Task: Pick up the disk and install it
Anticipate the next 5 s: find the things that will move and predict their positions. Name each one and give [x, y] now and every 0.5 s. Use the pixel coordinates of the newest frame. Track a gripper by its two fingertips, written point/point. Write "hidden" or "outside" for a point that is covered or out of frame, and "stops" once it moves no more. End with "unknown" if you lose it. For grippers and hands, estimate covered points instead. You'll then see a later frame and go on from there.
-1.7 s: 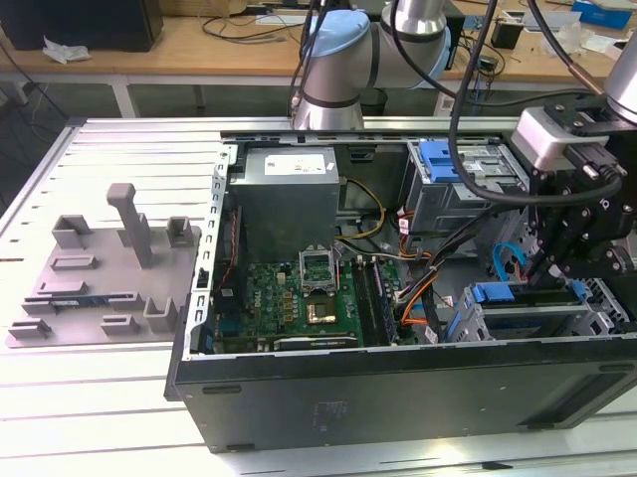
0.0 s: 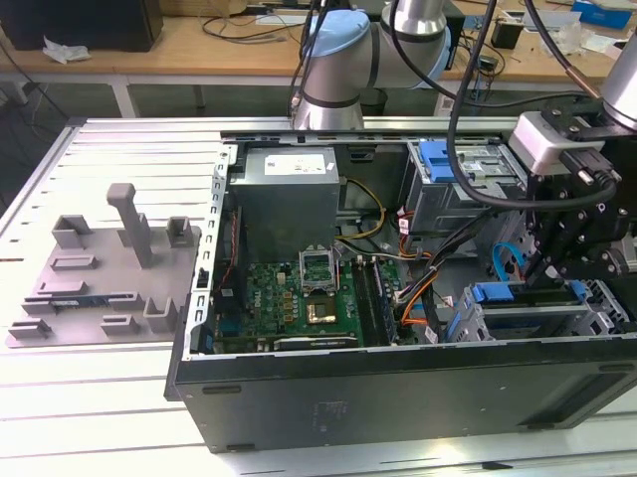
gripper: [536, 275]/[539, 281] [534, 276]/[538, 281] [533, 277]/[536, 282] [533, 276]/[537, 281] [532, 272]/[540, 285] [536, 263]/[547, 279] [547, 247]/[558, 263] [542, 240]/[553, 257] [523, 240]/[535, 257] [511, 241]/[522, 258] [494, 242]/[504, 257]

